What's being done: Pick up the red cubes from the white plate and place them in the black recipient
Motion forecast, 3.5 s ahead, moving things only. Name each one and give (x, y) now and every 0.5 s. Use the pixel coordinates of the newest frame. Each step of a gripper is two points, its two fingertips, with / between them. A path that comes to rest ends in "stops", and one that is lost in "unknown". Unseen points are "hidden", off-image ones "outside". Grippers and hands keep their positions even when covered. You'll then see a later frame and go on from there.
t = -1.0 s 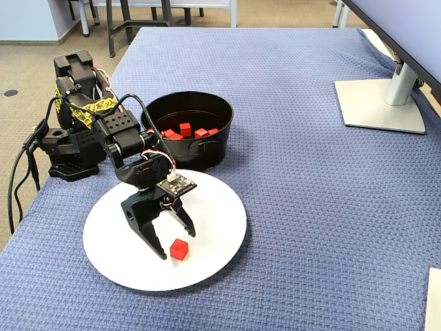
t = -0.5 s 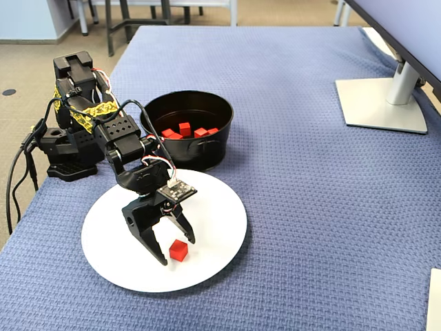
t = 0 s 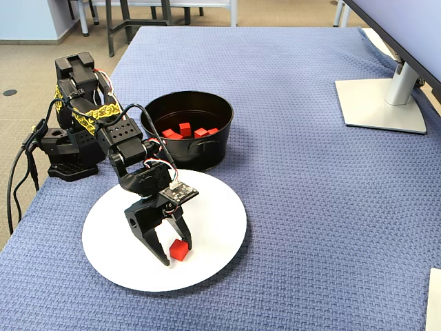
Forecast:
red cube: (179, 250) (176, 253) (195, 163) (181, 90) hidden hidden hidden hidden
gripper: (172, 266)/(185, 257) (176, 261)/(178, 259) (193, 167)/(196, 165) (181, 98)/(183, 96) (166, 106)/(186, 93) (124, 113)/(125, 113) (130, 166)/(130, 166) (136, 166)/(136, 166)

